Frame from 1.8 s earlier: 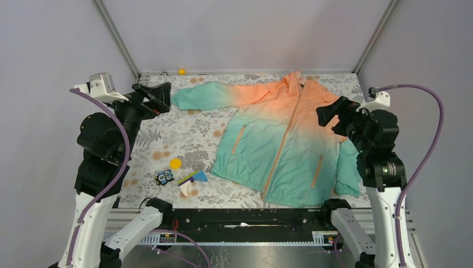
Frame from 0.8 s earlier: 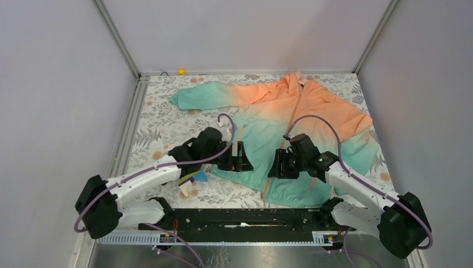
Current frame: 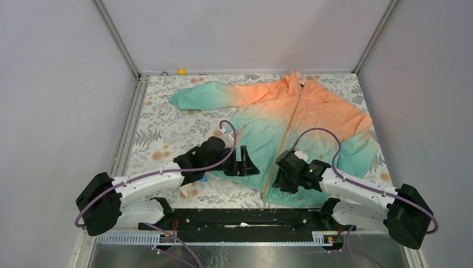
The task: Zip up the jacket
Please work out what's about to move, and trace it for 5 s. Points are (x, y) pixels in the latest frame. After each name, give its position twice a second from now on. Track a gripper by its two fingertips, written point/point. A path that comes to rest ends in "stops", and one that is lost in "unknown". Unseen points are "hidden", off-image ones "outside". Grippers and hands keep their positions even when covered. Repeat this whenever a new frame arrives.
robot's left gripper: (246, 171)/(259, 172) (243, 172)/(256, 172) (243, 171)/(257, 171) (244, 170)/(258, 169) (249, 164)/(262, 163) (255, 174)/(268, 172) (262, 174)/(270, 174) (265, 190)/(271, 192) (261, 175)/(265, 175) (268, 176)/(269, 177) (268, 182)/(268, 182)
robot's right gripper: (273, 185)/(280, 188) (268, 184)/(276, 187) (271, 185)/(272, 185) (269, 175)/(269, 175) (269, 168)/(269, 168) (268, 166)/(268, 166) (268, 166)/(268, 166) (268, 166)/(268, 166) (269, 164)/(269, 164) (269, 168)/(270, 168) (269, 172)/(281, 175)

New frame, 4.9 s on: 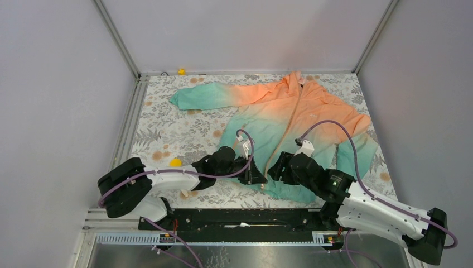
robot's left gripper: (267, 181)/(267, 181) (270, 184)/(270, 184) (272, 184)/(272, 184) (265, 182)/(276, 187) (258, 175)/(269, 178) (255, 180)/(264, 184) (258, 181)/(262, 183) (260, 179)/(260, 179) (258, 178)/(263, 180) (260, 176)/(269, 180) (259, 180)/(261, 181)
robot's right gripper: (268, 171)/(280, 173) (270, 172)/(281, 178) (270, 175)/(278, 179) (278, 175)/(278, 175) (282, 174)/(282, 174) (285, 175)/(285, 175) (285, 176)/(285, 176) (280, 178)/(280, 178) stops

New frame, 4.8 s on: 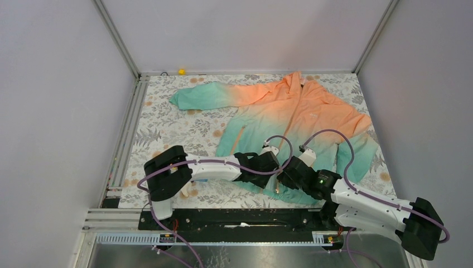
robot's left gripper: (257, 179)/(264, 182) (260, 180)/(260, 180) (262, 173)/(262, 173) (266, 169)/(266, 169) (267, 164)/(267, 164) (263, 164)/(264, 164) (264, 163)/(264, 163) (264, 163)/(264, 163) (263, 163)/(263, 164) (252, 165)/(265, 170) (268, 179)/(274, 183)
robot's right gripper: (278, 177)/(278, 177) (275, 178)/(275, 178) (272, 180)/(272, 180) (270, 174)/(270, 174) (272, 171)/(272, 171) (271, 169)/(271, 169) (270, 167)/(270, 167) (270, 166)/(270, 166) (270, 163)/(270, 163) (273, 168)/(273, 168) (273, 166)/(273, 166)

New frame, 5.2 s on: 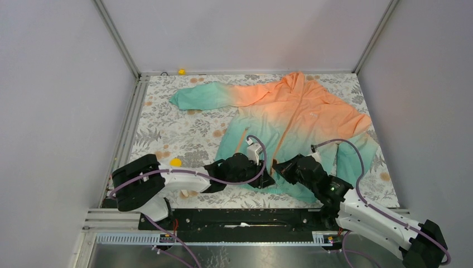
robot's left gripper: (271, 180)/(274, 181) (272, 179)/(273, 180) (266, 173)/(266, 174) (265, 176)/(266, 176) (267, 178)/(268, 179) (268, 177)/(273, 181) (252, 174)/(267, 179) (254, 176)/(268, 181) (256, 181)/(260, 182) (263, 178)/(263, 178) (268, 173)/(268, 173)
robot's right gripper: (274, 166)/(274, 166) (275, 167)/(277, 168) (266, 164)/(276, 167) (267, 169)/(271, 172) (267, 170)/(270, 173) (270, 169)/(270, 169) (280, 168)/(280, 168) (284, 171)/(284, 171) (286, 170)/(286, 170) (281, 174)/(281, 174) (270, 174)/(270, 174)

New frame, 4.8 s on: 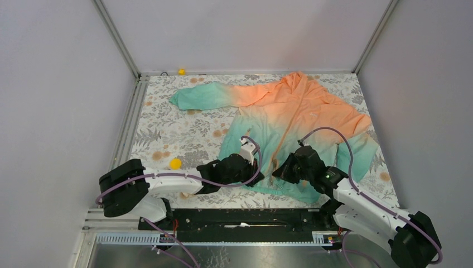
robot's right gripper: (273, 174)/(273, 174) (270, 175)/(270, 175) (265, 173)/(265, 173) (265, 173)/(265, 173) (265, 173)/(265, 173) (265, 172)/(265, 172) (265, 173)/(265, 173) (264, 174)/(264, 174) (268, 177)/(268, 177) stops

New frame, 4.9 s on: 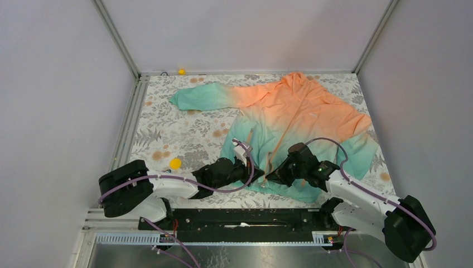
robot's left gripper: (264, 172)/(264, 172) (264, 171)/(264, 171) (264, 172)/(264, 172) (263, 169)/(263, 169) (263, 171)/(263, 171) (263, 172)/(263, 172) (263, 173)/(263, 173) (264, 174)/(264, 174) (263, 174)/(265, 175) (258, 175)/(268, 178) (258, 181)/(263, 181)

